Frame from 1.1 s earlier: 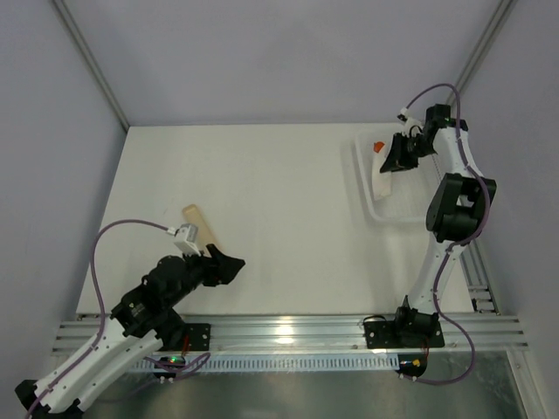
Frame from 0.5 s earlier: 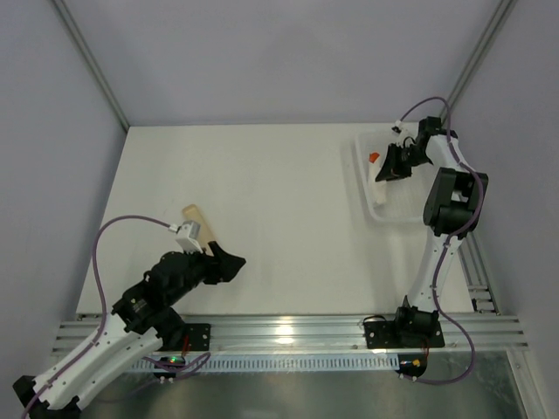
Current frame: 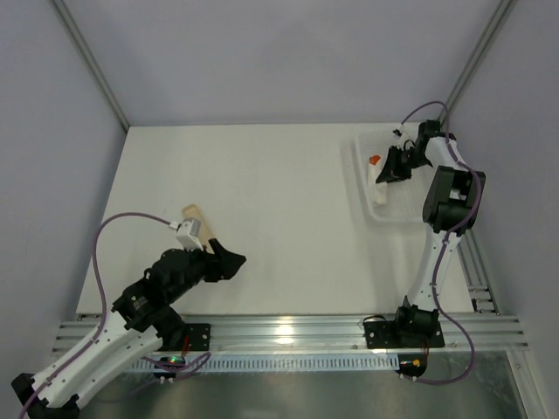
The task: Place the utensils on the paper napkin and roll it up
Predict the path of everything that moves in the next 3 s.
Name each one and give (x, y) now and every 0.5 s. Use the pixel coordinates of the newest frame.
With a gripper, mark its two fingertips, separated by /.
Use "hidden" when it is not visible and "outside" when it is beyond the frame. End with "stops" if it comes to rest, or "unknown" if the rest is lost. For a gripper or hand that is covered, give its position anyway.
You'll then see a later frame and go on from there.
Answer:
robot's left gripper: (229, 258)/(245, 257) (230, 258)/(246, 257) (230, 258)/(246, 257) (231, 257)/(247, 256) (230, 257)/(248, 256) (224, 247)/(247, 244) (223, 256)/(245, 246)
robot's right gripper: (376, 183)/(378, 183) (374, 181)/(381, 183) (372, 178)/(384, 182) (374, 177)/(391, 181) (380, 159)/(401, 163) (347, 158)/(377, 158) (314, 232)/(342, 228)

